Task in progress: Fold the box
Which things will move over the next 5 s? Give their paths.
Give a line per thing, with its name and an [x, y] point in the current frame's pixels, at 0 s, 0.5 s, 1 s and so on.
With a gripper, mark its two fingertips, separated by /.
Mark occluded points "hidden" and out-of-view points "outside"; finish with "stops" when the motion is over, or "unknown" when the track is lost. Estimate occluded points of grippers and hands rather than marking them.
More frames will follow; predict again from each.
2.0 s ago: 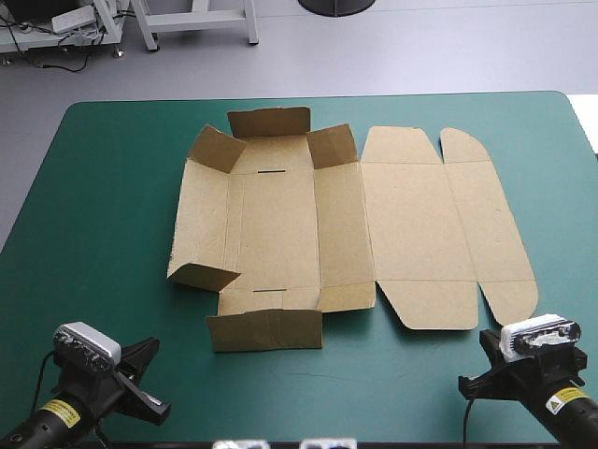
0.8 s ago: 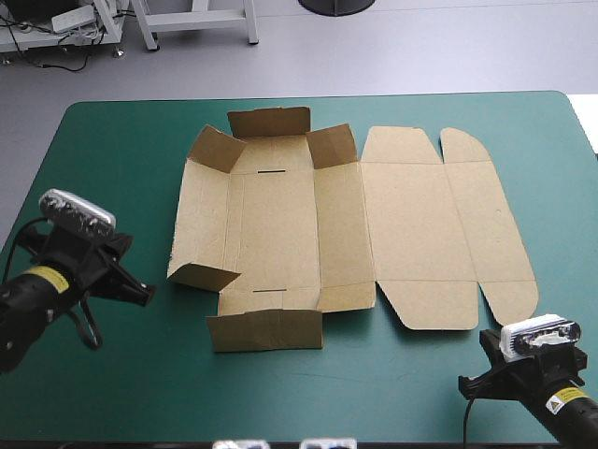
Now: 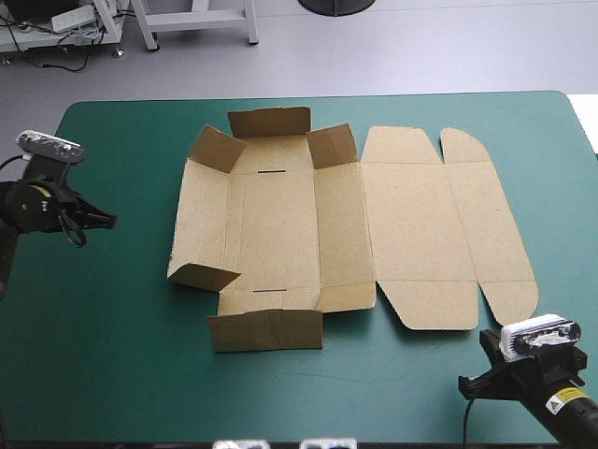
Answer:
brown cardboard box: [348, 227] [348, 227] [348, 227] [348, 227] [348, 227] [350, 227] [350, 228] [358, 250] [350, 288] [333, 302] [333, 297]
left gripper: [90, 202]/[116, 224] [123, 229]/[116, 245] [148, 236]/[138, 248] [173, 241]/[161, 251] [194, 247]/[180, 253] [209, 252]/[191, 256] [210, 257]/[196, 257] [205, 248]/[198, 245] [214, 226]/[209, 222] [230, 210]/[227, 204] [243, 195]/[241, 188]
right gripper: [462, 382]/[484, 334] [463, 382]/[487, 334] [464, 381]/[488, 334] [464, 381]/[488, 333] [464, 381]/[489, 333] [464, 381]/[489, 333] [464, 381]/[489, 333] [464, 381]/[489, 333] [463, 381]/[488, 333] [463, 378]/[488, 330] [465, 372]/[490, 323]

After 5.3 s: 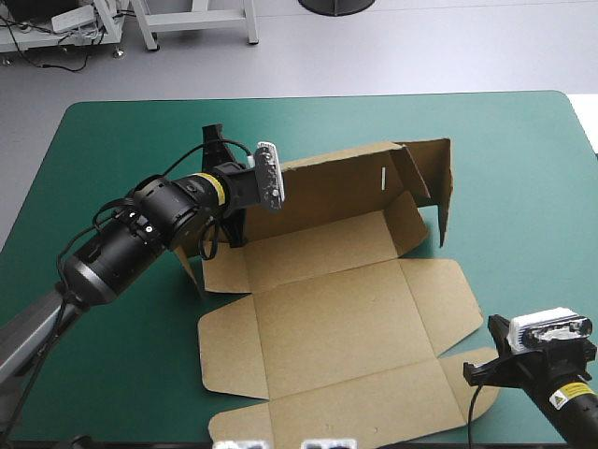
brown cardboard box: [333, 295] [345, 307] [348, 309] [348, 309] [348, 309] [344, 309] stops
left gripper: [249, 187]/[249, 181] [281, 200]/[282, 193] [293, 202]/[294, 195] [292, 202]/[293, 195] stops
right gripper: [466, 369]/[491, 320] [505, 331]/[548, 289] [528, 248]/[582, 219] [511, 148]/[556, 142] [490, 155]/[498, 139] [482, 183]/[487, 169] [483, 214]/[481, 199] [479, 233]/[477, 220] [471, 250]/[475, 240] [462, 260]/[465, 247] [463, 263]/[465, 250]

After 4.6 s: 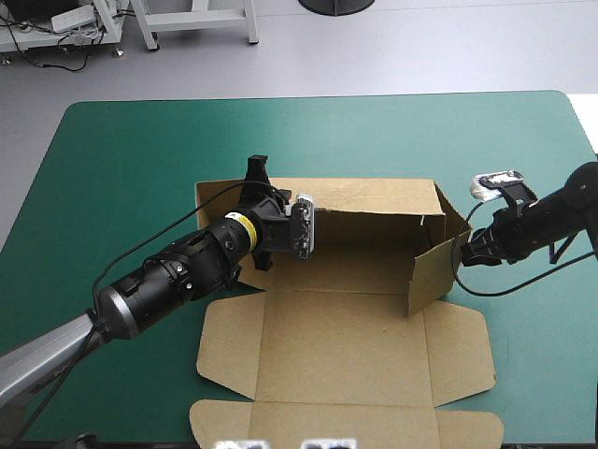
right gripper: [462, 261]/[463, 248] [463, 263]/[465, 250] [462, 270]/[462, 259] [480, 262]/[478, 254] [474, 255]/[473, 247] [469, 253]/[467, 245] [468, 262]/[467, 253] [476, 257]/[474, 248] [478, 234]/[475, 225] [474, 218]/[470, 208] [466, 230]/[463, 215]

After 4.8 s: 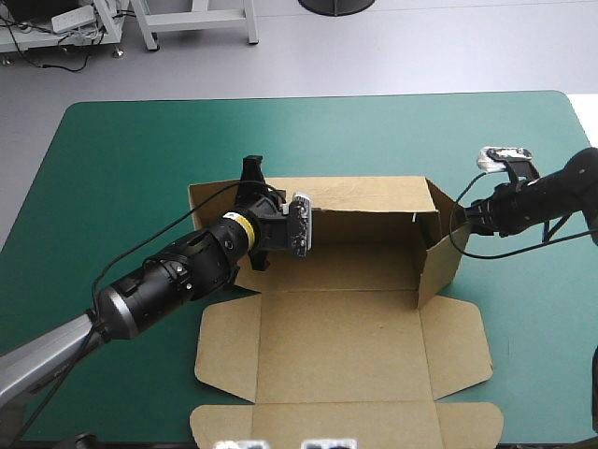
right gripper: [468, 227]/[465, 213] [462, 233]/[460, 218] [456, 240]/[454, 224] [446, 260]/[448, 251] [439, 260]/[441, 251] [435, 262]/[436, 252] [429, 257]/[428, 248] [425, 250]/[424, 241] [423, 242]/[422, 233] [422, 232]/[421, 223] [421, 226]/[420, 218]

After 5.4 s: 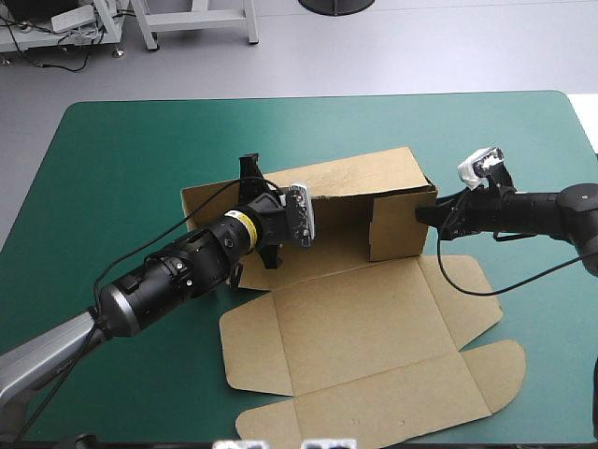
brown cardboard box: [346, 292] [348, 286] [347, 285] [347, 284] [349, 288] [351, 292] [351, 296] [361, 307] [370, 308] [369, 303] [372, 290]
left gripper: [283, 198]/[282, 191] [283, 198]/[282, 191] [281, 197]/[280, 190] [284, 198]/[283, 191] [311, 201]/[313, 238] [313, 201]/[322, 274] [170, 185]/[213, 244] [98, 184]/[135, 224] [99, 188]/[128, 221] [103, 188]/[132, 222] [108, 188]/[136, 222]
right gripper: [417, 219]/[416, 210] [406, 209]/[405, 200] [392, 195]/[404, 183] [397, 185]/[411, 175] [396, 186]/[410, 175] [396, 187]/[409, 177] [398, 191]/[410, 181] [412, 205]/[422, 196] [425, 210]/[435, 202] [414, 198]/[424, 190] [385, 179]/[397, 174]

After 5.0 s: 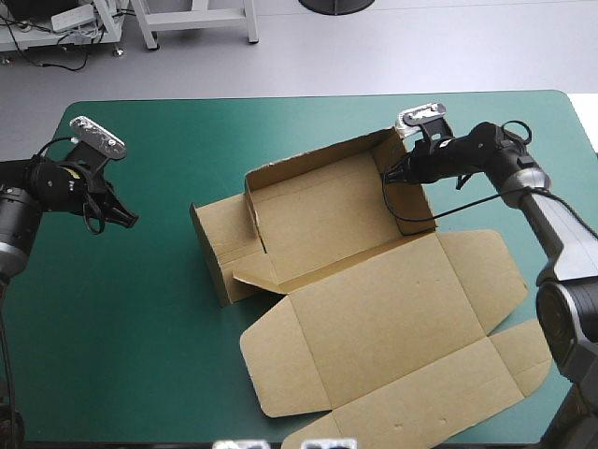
brown cardboard box: [372, 290] [373, 288] [373, 287] [371, 284] [371, 284] [371, 284] [371, 284] [369, 280] [348, 243] [361, 188] [386, 157]
left gripper: [107, 188]/[136, 222] [110, 187]/[138, 221] [112, 187]/[139, 221] [112, 187]/[139, 221] [112, 187]/[139, 221] [115, 187]/[141, 221] [115, 187]/[141, 221] [115, 186]/[141, 219] [118, 175]/[145, 204] [118, 155]/[147, 181] [146, 134]/[166, 158]
right gripper: [385, 179]/[397, 173] [380, 185]/[392, 179] [376, 168]/[389, 158] [387, 143]/[400, 130] [395, 126]/[414, 112] [391, 156]/[409, 155] [387, 171]/[404, 173] [387, 187]/[402, 182] [386, 148]/[399, 144] [419, 93]/[432, 89] [460, 57]/[474, 51]

